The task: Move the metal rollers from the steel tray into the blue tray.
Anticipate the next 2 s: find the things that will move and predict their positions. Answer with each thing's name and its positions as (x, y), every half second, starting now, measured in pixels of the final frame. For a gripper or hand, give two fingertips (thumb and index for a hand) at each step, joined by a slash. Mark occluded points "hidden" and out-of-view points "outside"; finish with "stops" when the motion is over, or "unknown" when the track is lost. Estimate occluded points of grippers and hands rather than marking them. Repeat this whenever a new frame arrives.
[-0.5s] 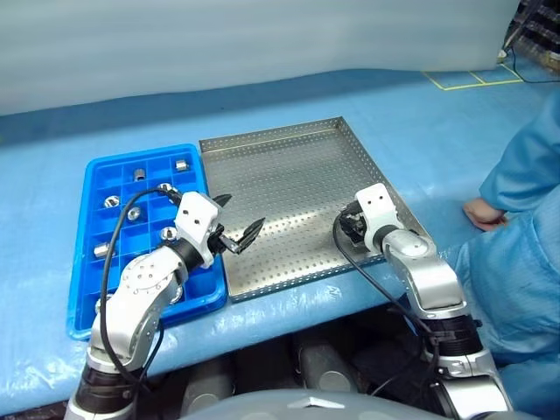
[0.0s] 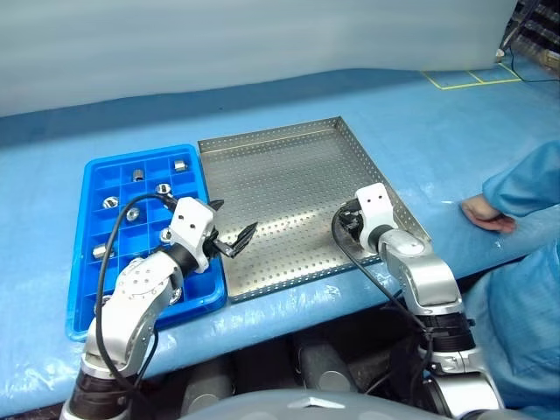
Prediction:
metal roller: (349, 219) (237, 200) (211, 241) (219, 243) (206, 249)
left gripper: (224, 200)/(257, 222) (144, 207)/(183, 229) (143, 220)/(183, 238) (193, 191)/(229, 213) (213, 199)/(246, 220)
right gripper: (349, 209)/(339, 220) (238, 192)/(227, 206) (211, 234)/(198, 254) (297, 168)/(277, 189) (339, 183)/(314, 208)
human hand: (513, 221)/(509, 231) (513, 234)/(507, 248) outside outside outside

